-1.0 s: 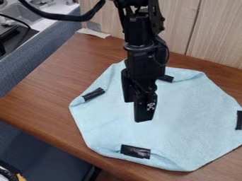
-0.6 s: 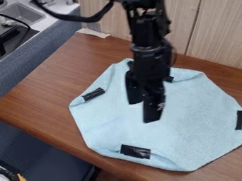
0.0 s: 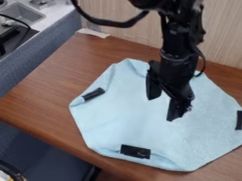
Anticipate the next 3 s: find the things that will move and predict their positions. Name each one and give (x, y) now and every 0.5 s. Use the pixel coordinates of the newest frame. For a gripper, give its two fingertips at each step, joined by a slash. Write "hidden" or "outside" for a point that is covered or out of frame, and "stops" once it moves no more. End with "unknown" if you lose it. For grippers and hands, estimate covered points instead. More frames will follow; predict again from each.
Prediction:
light blue cloth with black tape: (157, 115) (157, 115) (156, 114) (154, 111) (134, 100) (107, 89) (96, 85)
black robot gripper: (154, 98)/(174, 119) (157, 108)/(176, 126) (153, 108)/(170, 124) (144, 102)/(162, 116) (123, 91)/(141, 102) (98, 82)/(117, 90) (87, 80)/(106, 87)

